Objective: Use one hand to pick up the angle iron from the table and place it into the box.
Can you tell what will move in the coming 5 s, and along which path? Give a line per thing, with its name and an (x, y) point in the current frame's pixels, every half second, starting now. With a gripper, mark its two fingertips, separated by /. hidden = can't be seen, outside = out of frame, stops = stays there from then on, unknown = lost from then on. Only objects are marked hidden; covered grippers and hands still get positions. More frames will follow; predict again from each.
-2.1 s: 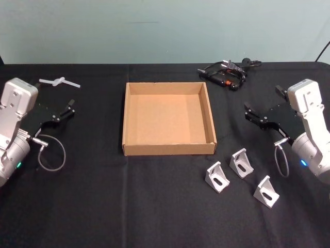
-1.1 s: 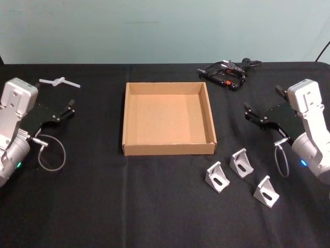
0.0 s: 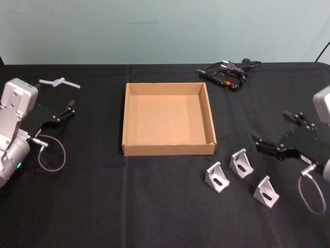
silver angle bracket: (267, 192) (267, 192) (267, 192) (267, 192) (267, 192) (267, 192) (266, 183) (265, 169) (246, 117) (217, 94) (199, 88)
robot's right gripper: (256, 137)/(286, 117) (259, 171)/(286, 148) (261, 192)/(287, 169) (255, 198)/(281, 177) (249, 196)/(274, 176) (252, 194)/(272, 177) (256, 190)/(268, 181) (251, 171)/(263, 161) (233, 118)/(245, 109) (203, 93)/(215, 85) (186, 87)/(197, 80)

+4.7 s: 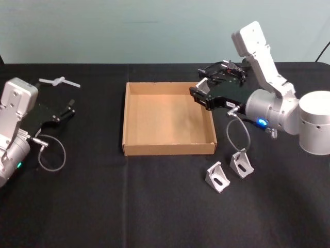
silver angle bracket: (205, 90) (195, 87) (186, 86) (180, 90) (175, 95) (171, 99) stops
robot's right gripper: (192, 91)/(203, 83) (183, 86)/(193, 78) (176, 87)/(187, 80) (174, 89)/(189, 78) (170, 92)/(193, 76) (179, 93)/(203, 76) (210, 121)/(235, 102) (229, 149)/(255, 131) (229, 160)/(255, 142) (224, 157)/(250, 141) (222, 158)/(248, 143)

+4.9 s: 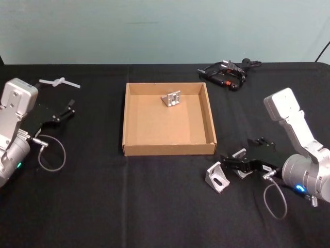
silver angle bracket: (241, 164) (242, 163) (242, 163) (242, 158) (235, 137) (214, 106) (187, 91) (173, 91) (166, 94) (163, 104) (156, 105)
robot's right gripper: (223, 158)/(249, 142) (223, 157)/(247, 143) (229, 154)/(241, 146) (229, 153)/(241, 146) (228, 126)/(241, 119) (199, 96)/(210, 88) (173, 84)/(184, 76) (159, 86)/(170, 78) (153, 89)/(163, 81) (150, 92)/(160, 84) (146, 95)/(164, 80)

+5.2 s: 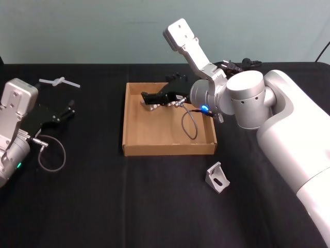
silver angle bracket: (217, 178) (217, 178) (217, 178) (217, 178) (217, 178) (217, 178) (217, 178) (217, 178) (217, 178) (216, 177) (212, 164)
robot's right gripper: (144, 96)/(166, 79) (146, 96)/(168, 78) (159, 105)/(183, 87) (184, 135)/(209, 114) (194, 158)/(218, 136) (198, 175)/(221, 152) (202, 179)/(225, 157) (200, 181)/(223, 160) (201, 181)/(223, 161) (206, 176)/(218, 165) (204, 169)/(214, 160)

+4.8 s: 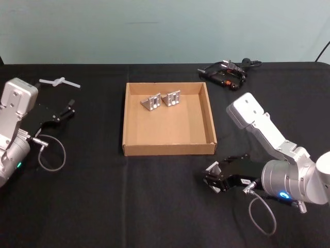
silver angle bracket: (216, 177) (206, 144) (197, 112) (186, 101) (174, 104) (162, 107) stops
robot's right gripper: (206, 175)/(216, 165) (200, 149)/(211, 140) (191, 104)/(202, 96) (173, 95)/(183, 87) (162, 102)/(172, 94) (159, 104)/(174, 93) (156, 107)/(179, 90) (158, 106)/(181, 89) (179, 95)/(205, 78) (200, 92)/(230, 77) (198, 94)/(229, 79)

